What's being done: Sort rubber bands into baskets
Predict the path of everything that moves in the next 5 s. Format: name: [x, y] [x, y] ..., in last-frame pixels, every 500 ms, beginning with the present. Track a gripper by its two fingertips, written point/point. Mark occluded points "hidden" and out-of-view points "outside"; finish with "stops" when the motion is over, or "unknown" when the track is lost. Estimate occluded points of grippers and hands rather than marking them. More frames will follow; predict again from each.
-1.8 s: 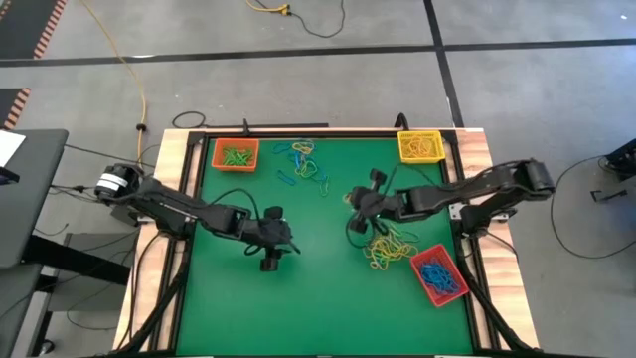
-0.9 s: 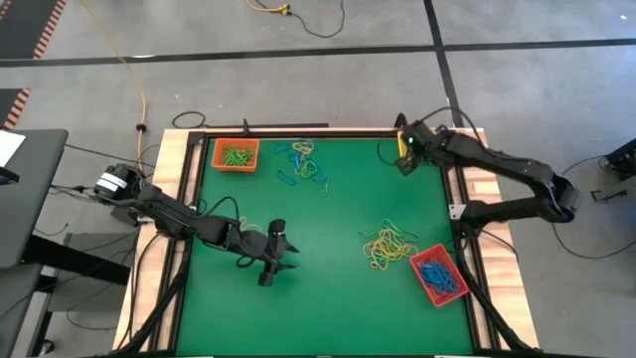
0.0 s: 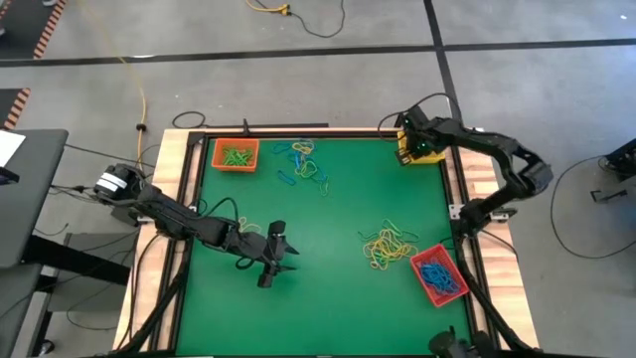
yellow rubber band: [249, 226] hidden hidden hidden [249, 226] [249, 226] [250, 227] [258, 227] [284, 229] [295, 232] [299, 236]
robot's left gripper: [298, 255]/[296, 268] [298, 255]/[295, 268] [289, 237]/[290, 250] [260, 226]/[265, 237] [236, 220]/[244, 228] [235, 223]/[244, 232] [237, 224]/[244, 231] [249, 230]/[249, 230] [279, 229]/[279, 229] [290, 230]/[290, 230] [300, 234]/[300, 234]
robot's right gripper: [414, 151]/[419, 149] [401, 148]/[412, 142] [357, 188]/[363, 176] [330, 223]/[332, 209] [325, 242]/[325, 228] [324, 245]/[323, 231] [323, 245]/[322, 231] [322, 245]/[322, 230] [311, 246]/[310, 231] [307, 246]/[307, 230] [301, 246]/[301, 231]

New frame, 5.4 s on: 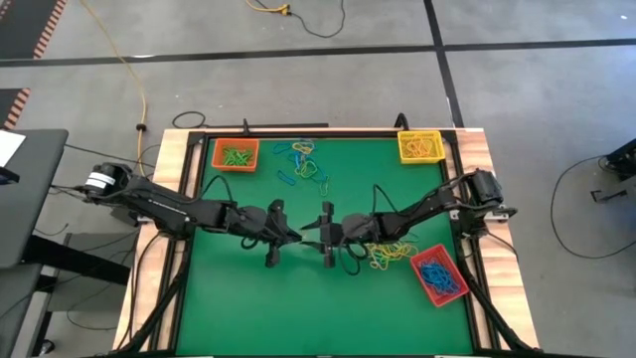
yellow rubber band: [302, 240] [305, 239] [307, 238] [323, 214] [367, 175] hidden hidden hidden hidden hidden hidden
robot's left gripper: [302, 239]/[302, 239] [301, 240]/[301, 240] [300, 239]/[300, 242] [295, 232]/[296, 245] [300, 242]/[300, 256] [309, 247]/[309, 261] stops
robot's right gripper: [301, 243]/[301, 230] [302, 237]/[302, 234] [303, 230]/[303, 230] [319, 209]/[320, 208] [370, 163]/[371, 162] [412, 138]/[412, 138] [416, 140]/[417, 140] [411, 148]/[415, 146] [413, 140]/[424, 134] [411, 146]/[422, 141] [380, 175]/[387, 166]

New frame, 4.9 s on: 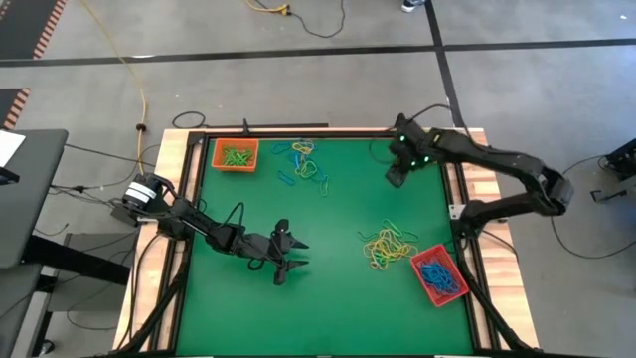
green rubber band: [324, 186] [324, 186] [324, 186] hidden hidden hidden hidden hidden hidden [313, 215] [311, 222]
robot's left gripper: [308, 248]/[308, 262] [308, 248]/[308, 261] [307, 242]/[308, 255] [286, 210]/[292, 221] [262, 188]/[270, 200] [257, 190]/[265, 201] [263, 198]/[271, 209] [268, 201]/[275, 212] [268, 201]/[276, 212] [269, 201]/[276, 212] [284, 211]/[287, 225]
robot's right gripper: [389, 171]/[396, 163] [357, 199]/[361, 188] [326, 213]/[330, 201] [319, 199]/[324, 188] [317, 197]/[322, 186] [316, 198]/[321, 187] [324, 195]/[329, 185] [321, 199]/[326, 189] [321, 196]/[323, 192] [315, 205]/[315, 205] [310, 229]/[310, 228]

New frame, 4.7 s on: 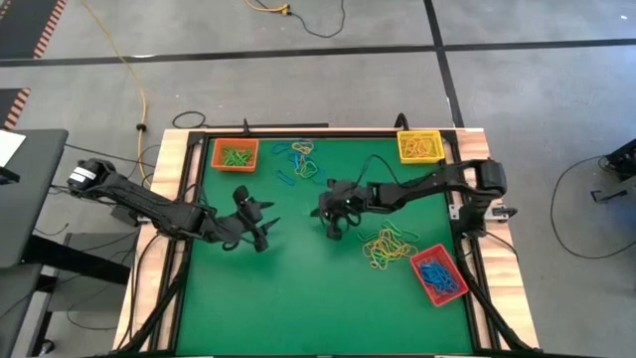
green rubber band: [313, 215] [310, 227] [307, 236] [306, 236] [305, 235] [293, 209] [260, 159] hidden hidden hidden hidden
robot's left gripper: [275, 205]/[280, 217] [289, 217]/[291, 231] [303, 231]/[302, 246] [305, 229]/[305, 234] [304, 232]/[304, 233] [291, 207]/[291, 207] [257, 161]/[257, 161] [239, 154]/[239, 154] [232, 152]/[241, 156] [262, 165]/[268, 173] [276, 176]/[280, 185]
robot's right gripper: [311, 214]/[311, 214] [309, 233]/[309, 233] [308, 237]/[308, 236] [308, 236]/[308, 236] [308, 234]/[308, 233] [309, 225]/[309, 212] [310, 225]/[311, 210] [310, 225]/[311, 210] [311, 226]/[312, 211] [315, 217]/[317, 203] [316, 224]/[318, 209]

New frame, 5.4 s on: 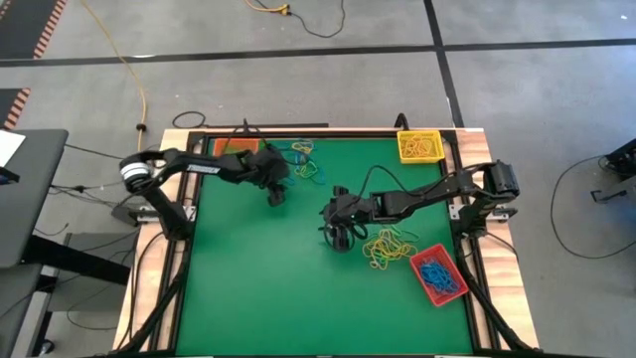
blue rubber band: [286, 178] [286, 178] hidden hidden [305, 224] [308, 228] [311, 232] [313, 232] [323, 233] hidden hidden
robot's left gripper: [283, 179]/[286, 188] [289, 179]/[290, 182] [291, 186]/[291, 186] [299, 192]/[299, 192] [303, 215]/[303, 215] [310, 236]/[310, 236] [312, 236]/[312, 236] [311, 236]/[310, 237] [303, 230]/[301, 239] [300, 232]/[299, 241] [297, 232]/[296, 241]
robot's right gripper: [319, 229]/[319, 214] [319, 229]/[320, 214] [319, 229]/[320, 214] [319, 228]/[319, 213] [313, 227]/[313, 212] [305, 240]/[304, 223] [304, 243]/[302, 231] [304, 235]/[304, 235] [320, 235]/[320, 235] [363, 243]/[363, 242] [412, 253]/[412, 252]

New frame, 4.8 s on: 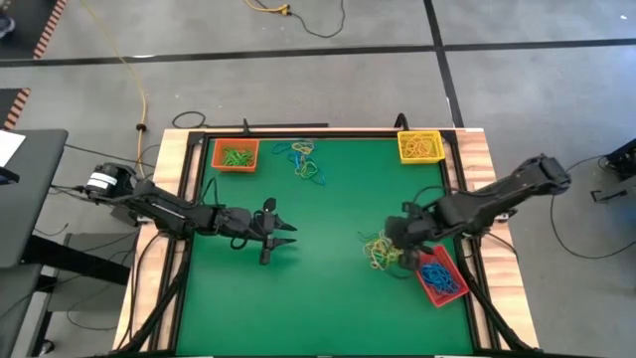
robot's right gripper: [394, 244]/[394, 244] [433, 267]/[433, 267] [446, 282]/[447, 281] [446, 282]/[449, 276] [445, 283]/[451, 273] [443, 281]/[450, 268] [431, 271]/[437, 259] [412, 262]/[418, 249] [389, 249]/[394, 235] [372, 231]/[376, 217] [354, 222]/[359, 207]

